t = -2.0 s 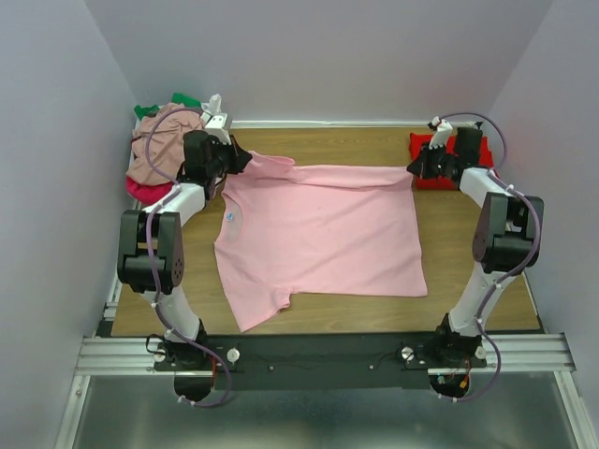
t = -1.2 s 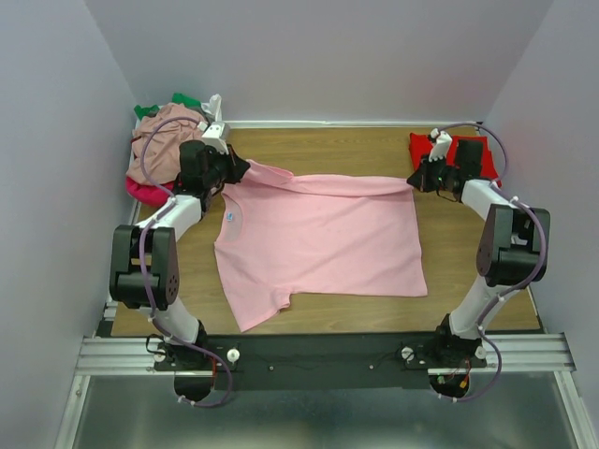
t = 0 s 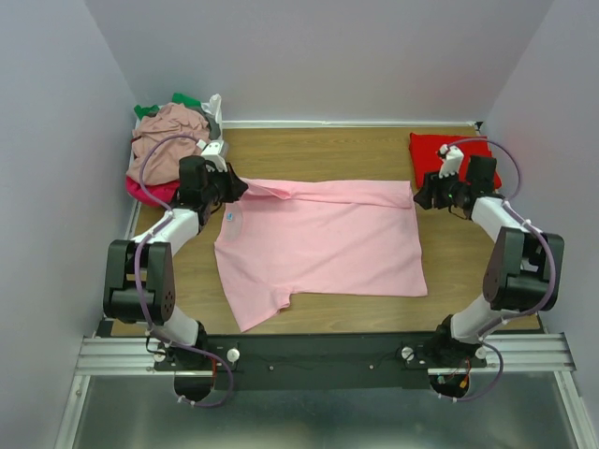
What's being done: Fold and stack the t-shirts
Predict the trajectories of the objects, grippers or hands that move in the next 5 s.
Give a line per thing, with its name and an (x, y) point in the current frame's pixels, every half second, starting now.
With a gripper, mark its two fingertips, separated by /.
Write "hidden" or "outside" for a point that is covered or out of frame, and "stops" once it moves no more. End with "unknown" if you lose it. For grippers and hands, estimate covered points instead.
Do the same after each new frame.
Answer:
pink t-shirt: (315, 243) (315, 243) (315, 243) (315, 243) (315, 243) (318, 240) (329, 227) stops
robot's left gripper: (246, 184)/(246, 184) (246, 187)/(246, 187) (209, 183)/(236, 183) (210, 204)/(234, 201) (208, 200)/(233, 198) (208, 201)/(233, 198) (214, 203)/(238, 200) (270, 244)/(287, 245) (290, 326)/(306, 331) (286, 318)/(299, 322) (290, 319)/(290, 319)
robot's right gripper: (414, 198)/(428, 194) (415, 194)/(429, 190) (411, 202)/(427, 198) (409, 209)/(423, 209) (404, 197)/(413, 199) (406, 191)/(406, 191) (403, 169)/(403, 169) (387, 152)/(405, 146) (383, 243)/(390, 222) stops

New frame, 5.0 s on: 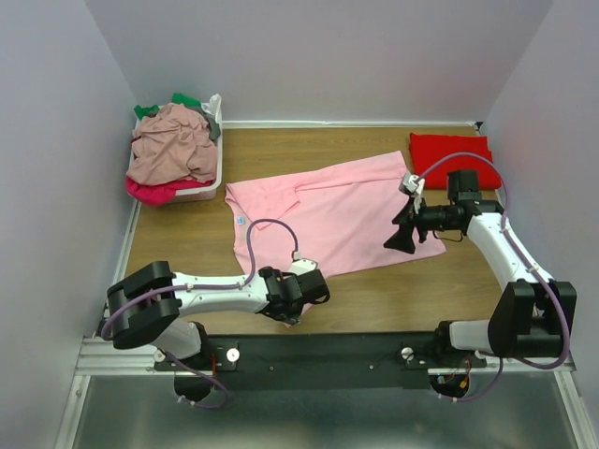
pink t-shirt: (330, 224) (330, 224) (330, 223) (330, 223) (329, 221) (327, 216) (329, 209) (329, 205) stops
robot's left gripper: (290, 319)/(290, 319) (294, 314)/(294, 314) (296, 306)/(296, 306) (297, 303)/(297, 303) (293, 294)/(293, 294) (283, 269)/(283, 269) (277, 224)/(277, 224) (277, 199)/(277, 199) (274, 190)/(274, 190) (272, 187)/(272, 187) (268, 184)/(268, 184)
robot's right gripper: (384, 244)/(392, 223) (418, 247)/(431, 231) (441, 245)/(454, 239) (438, 249)/(440, 248) (437, 234)/(437, 234) (435, 218)/(435, 218) (430, 204)/(430, 204) (428, 202)/(428, 202) (426, 199)/(426, 199) stops

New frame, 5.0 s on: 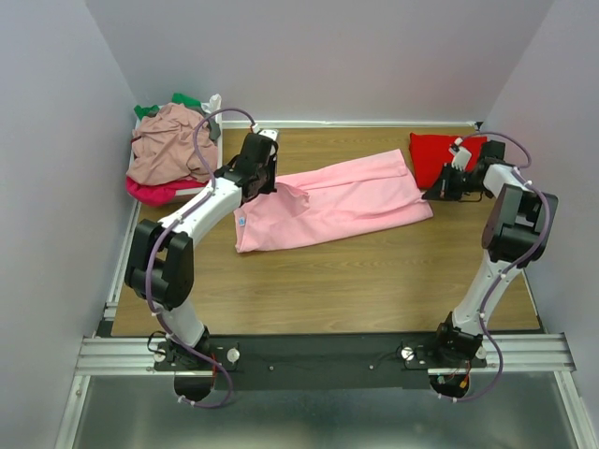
pink t-shirt: (328, 201) (328, 201) (328, 201) (327, 200) (327, 200) (327, 200) (327, 200) (327, 200) (326, 201) (327, 204) (337, 220)
robot's left gripper: (268, 184)/(268, 184) (265, 194)/(265, 194) (264, 193)/(264, 193) (261, 197)/(261, 197) (261, 196)/(261, 196) (251, 177)/(265, 177) (247, 241)/(262, 238) (242, 254)/(254, 246) (239, 255)/(248, 247) (224, 227)/(235, 219) (231, 216)/(243, 212)
robot's right gripper: (422, 197)/(422, 197) (418, 190)/(418, 190) (416, 189)/(416, 189) (418, 182)/(418, 182) (415, 181)/(418, 183) (417, 177)/(426, 178) (420, 195)/(432, 195) (418, 207)/(430, 208) (418, 207)/(429, 208) (422, 215)/(422, 215) (436, 252)/(439, 252)

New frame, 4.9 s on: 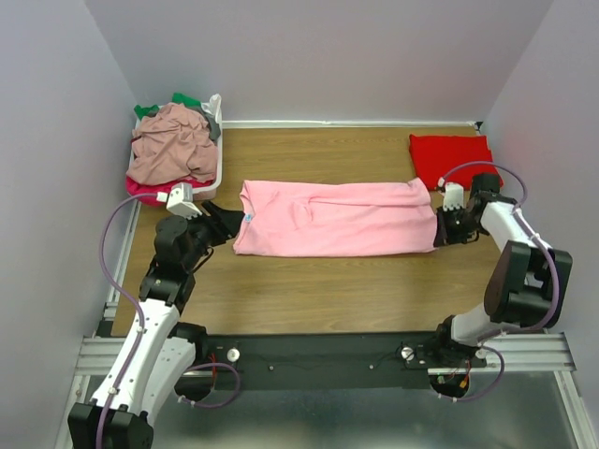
pink t-shirt: (337, 219) (338, 224) (339, 225) (339, 225) (338, 225) (335, 221) (339, 209) (347, 193) stops
robot's left gripper: (229, 215)/(242, 211) (225, 202)/(245, 201) (201, 178)/(228, 180) (196, 190)/(224, 192) stops
robot's right gripper: (435, 246)/(436, 246) (444, 256)/(463, 249) (383, 215)/(392, 203) (322, 174)/(333, 164) (300, 188)/(309, 182) (298, 188)/(298, 188) (323, 147)/(327, 147) (348, 162)/(368, 148) (364, 259)/(375, 240) (377, 256)/(383, 245) (380, 254)/(380, 254)

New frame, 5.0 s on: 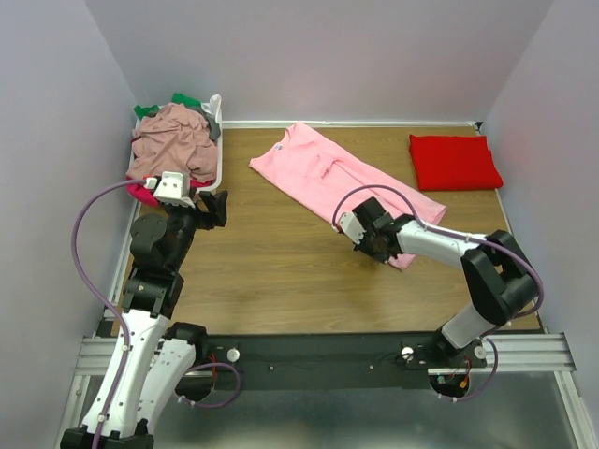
pink t-shirt: (347, 194) (333, 210) (337, 222) (337, 222) (337, 222) (337, 222) (337, 222) (337, 222) (335, 224) stops
robot's left gripper: (196, 186)/(225, 190) (196, 186)/(225, 190) (206, 186)/(234, 192) (283, 217)/(298, 232) (352, 289)/(363, 308) (353, 292)/(362, 308) (348, 300)/(353, 310) (350, 303)/(350, 303) (347, 307)/(347, 307) stops
robot's right gripper: (379, 254)/(379, 254) (344, 275)/(344, 275) (350, 274)/(354, 254) (394, 246)/(410, 228) (405, 256)/(416, 231) (409, 265)/(413, 239) (410, 266)/(413, 240) (413, 277)/(412, 249) (411, 298)/(403, 271) (408, 296)/(402, 278) (404, 286)/(401, 278)

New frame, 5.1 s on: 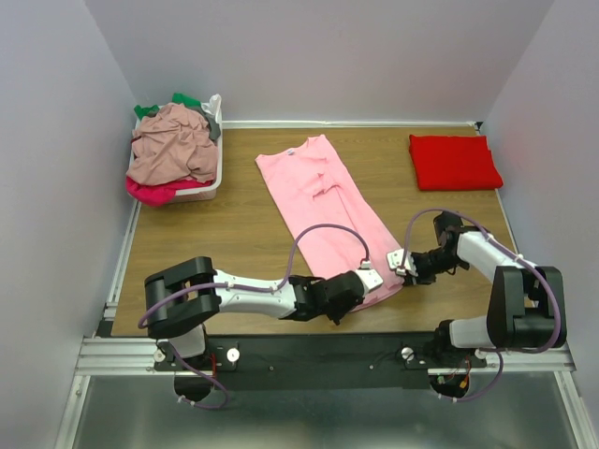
pink t-shirt: (332, 224) (331, 222) (329, 216) (326, 209) (325, 204) (322, 197) (315, 188) (310, 184) (309, 183) (312, 195) (320, 215)
robot's left gripper: (346, 307)/(346, 307) (348, 305)/(348, 305) (345, 302)/(345, 302) (339, 285)/(339, 285) (331, 268)/(331, 268) (308, 228)/(308, 228) (295, 201)/(295, 201) (289, 200)/(289, 200) (293, 204)/(293, 204) (325, 254)/(325, 254) (337, 306)/(337, 306)
robot's right gripper: (403, 284)/(401, 277) (400, 272)/(400, 272) (404, 273)/(404, 273) (400, 252)/(400, 252) (386, 231)/(386, 231) (366, 200)/(366, 200) (347, 178)/(347, 178) (340, 171)/(340, 171) (348, 185)/(348, 185) (375, 225)/(375, 225) (397, 267)/(397, 267)

